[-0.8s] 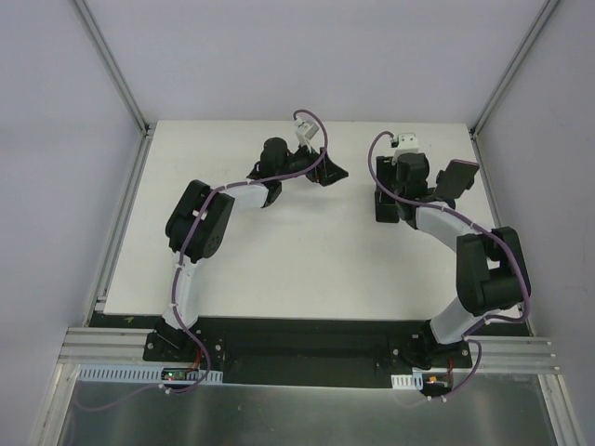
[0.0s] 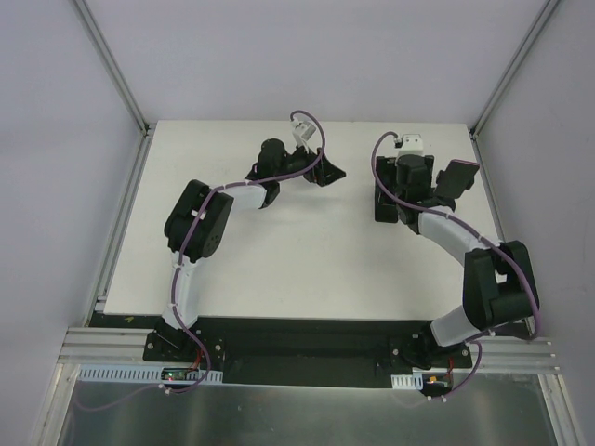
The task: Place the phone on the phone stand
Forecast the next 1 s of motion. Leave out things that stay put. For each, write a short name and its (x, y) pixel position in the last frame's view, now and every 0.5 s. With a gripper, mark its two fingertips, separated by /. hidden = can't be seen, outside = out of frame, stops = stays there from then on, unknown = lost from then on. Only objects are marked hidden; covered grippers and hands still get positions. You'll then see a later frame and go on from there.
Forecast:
robot's left gripper: (332, 164)/(346, 172) (311, 171)/(326, 180) unknown
robot's right gripper: (384, 175)/(415, 175) (368, 200)/(403, 195) unknown

